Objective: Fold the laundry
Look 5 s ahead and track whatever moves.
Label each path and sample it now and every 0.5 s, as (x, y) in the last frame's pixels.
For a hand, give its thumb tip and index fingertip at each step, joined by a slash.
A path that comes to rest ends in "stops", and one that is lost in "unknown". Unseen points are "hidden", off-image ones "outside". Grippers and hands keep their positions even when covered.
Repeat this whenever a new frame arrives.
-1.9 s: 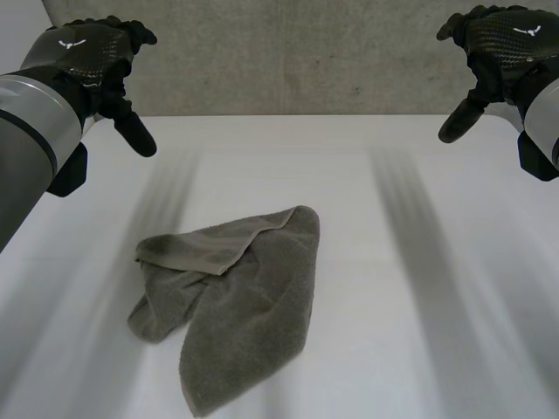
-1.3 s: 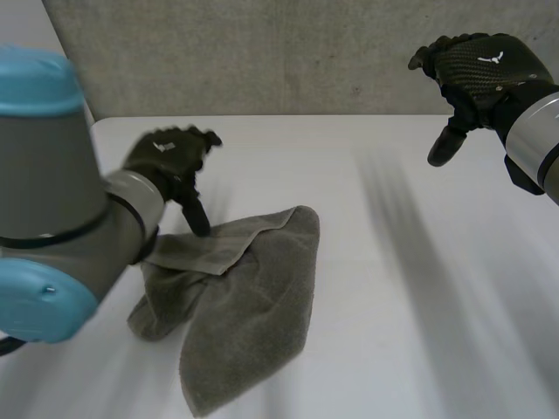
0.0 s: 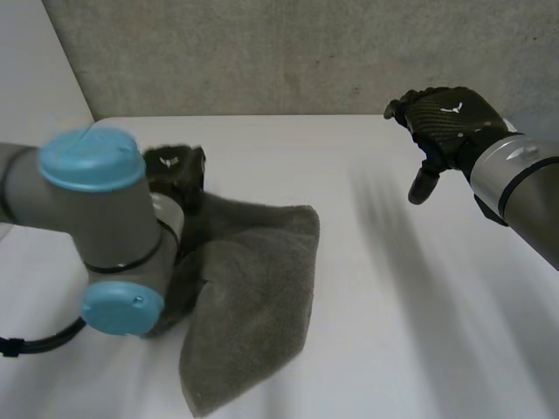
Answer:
gray towel: (238, 285) (185, 240) (159, 212) (220, 159) (306, 187) (376, 286) (376, 288) (376, 290) (370, 281) (344, 223) (318, 195)
left robot hand: (196, 203)/(201, 187) (95, 109)/(101, 88) (56, 63)/(64, 41) (116, 78)/(126, 57) (155, 119)/(165, 100) (154, 166)/(162, 150) (155, 172)/(164, 157) (156, 178)/(165, 164) (153, 170)/(162, 155) (137, 111)/(146, 94) (127, 99)/(135, 81)
right robot hand: (415, 199)/(386, 115) (317, 245)/(276, 173) (267, 235)/(237, 197) (328, 191)/(310, 171) (410, 207)/(387, 165) (469, 260)/(438, 185) (462, 273)/(435, 216) (455, 286)/(432, 246) (447, 281)/(425, 250) (462, 181)/(446, 155) (460, 153)/(446, 129)

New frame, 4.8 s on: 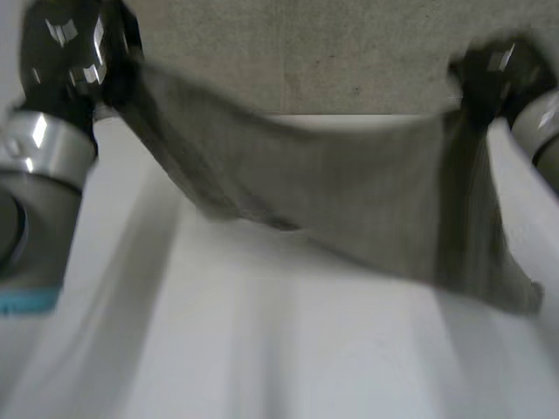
gray towel: (328, 188) (304, 207) (279, 226) (276, 225) (269, 219) (285, 213) (301, 206) (298, 104) (297, 165) (317, 218) (329, 231)
left robot hand: (128, 75)/(136, 58) (126, 134)/(134, 117) (125, 193)/(131, 176) (111, 187)/(118, 171) (106, 186)/(113, 169) (116, 161)/(123, 144) (127, 136)/(134, 118) outside (160, 204)/(167, 189) (126, 222)/(135, 207) (144, 212)/(154, 194)
right robot hand: (472, 120)/(459, 98) (443, 203)/(427, 177) (415, 285)/(395, 256) (419, 278)/(403, 249) (452, 253)/(443, 234) (462, 207)/(451, 189) (472, 160)/(458, 145) outside (426, 238)/(406, 216) (508, 270)/(483, 247) (511, 251)/(486, 227)

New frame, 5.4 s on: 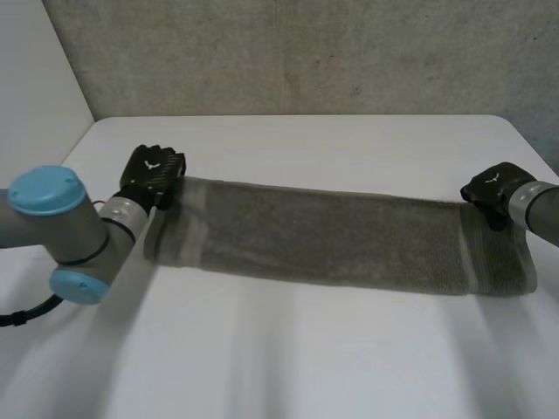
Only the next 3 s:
gray towel: (337, 238) (337, 239) (337, 239) (345, 241) (363, 246) (311, 244) (309, 244)
left robot hand: (170, 197)/(181, 176) (176, 215)/(194, 159) (160, 229)/(176, 154) (159, 222)/(162, 134) (158, 225)/(162, 137) (161, 228)/(165, 141) (165, 232)/(170, 145)
right robot hand: (494, 223)/(470, 200) (499, 223)/(468, 173) (505, 237)/(481, 176) (506, 270)/(493, 238) (481, 209)/(470, 192) (266, 268)/(249, 242) (399, 306)/(370, 244)

